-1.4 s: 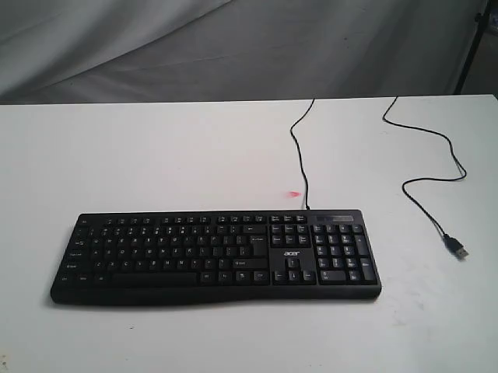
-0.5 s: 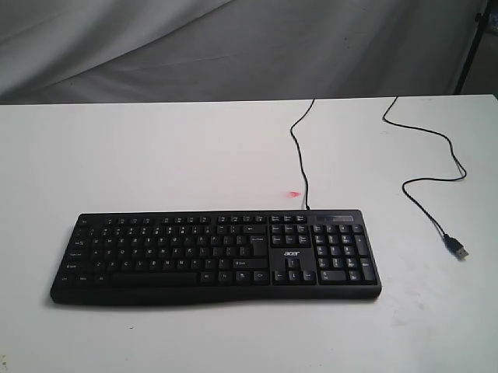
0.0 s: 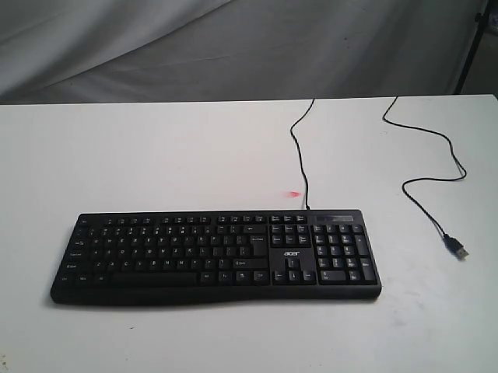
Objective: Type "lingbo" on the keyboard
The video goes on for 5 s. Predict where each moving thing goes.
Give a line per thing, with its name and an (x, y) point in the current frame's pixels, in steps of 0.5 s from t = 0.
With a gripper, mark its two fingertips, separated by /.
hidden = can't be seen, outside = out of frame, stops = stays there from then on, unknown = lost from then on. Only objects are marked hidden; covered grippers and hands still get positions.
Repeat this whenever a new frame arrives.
robot's right gripper: outside outside (398, 221)/(398, 221) (317, 184)/(317, 184) (259, 217)/(259, 217) (200, 222)/(200, 222) (194, 234)/(194, 234) (196, 245)/(196, 245) (196, 241)/(196, 241) (199, 249)/(199, 249) (191, 232)/(191, 232)

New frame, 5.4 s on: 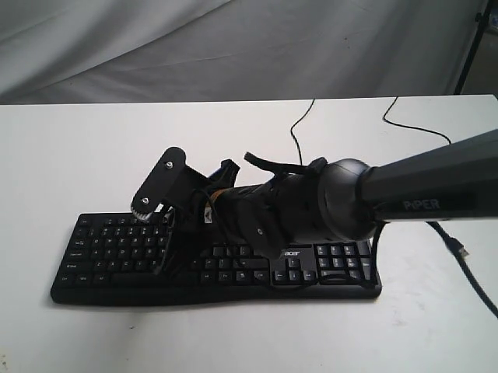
robot's right gripper: (171, 219)/(171, 219) (185, 223)/(185, 223) (183, 227)/(183, 227) (185, 237)/(185, 237) (180, 226)/(180, 226) (160, 247)/(160, 247) (158, 250)/(158, 250) (161, 256)/(161, 256) (163, 261)/(163, 261) (148, 235)/(148, 235) (149, 241)/(149, 241)

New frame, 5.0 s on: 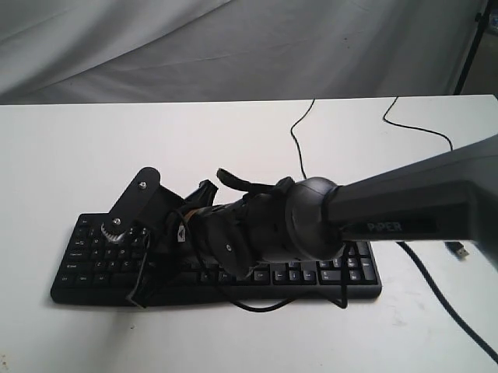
robot's right gripper: (149, 241)/(149, 241) (143, 236)/(143, 236) (139, 240)/(139, 240) (142, 245)/(142, 245) (139, 242)/(139, 242) (148, 249)/(148, 249) (147, 255)/(147, 255) (150, 261)/(150, 261) (200, 225)/(200, 225) (198, 223)/(198, 223) (200, 233)/(200, 233)

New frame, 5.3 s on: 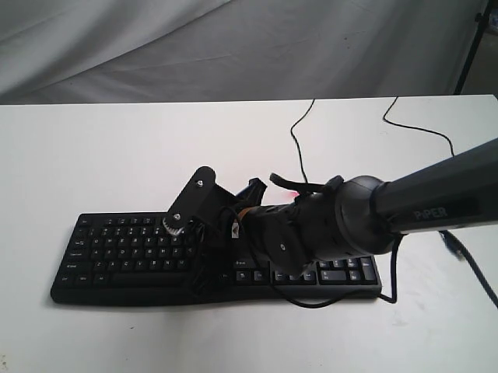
robot's right gripper: (200, 233)/(200, 233) (199, 230)/(199, 230) (233, 173)/(233, 173) (375, 222)/(375, 222) (480, 206)/(480, 206) outside outside outside outside stops

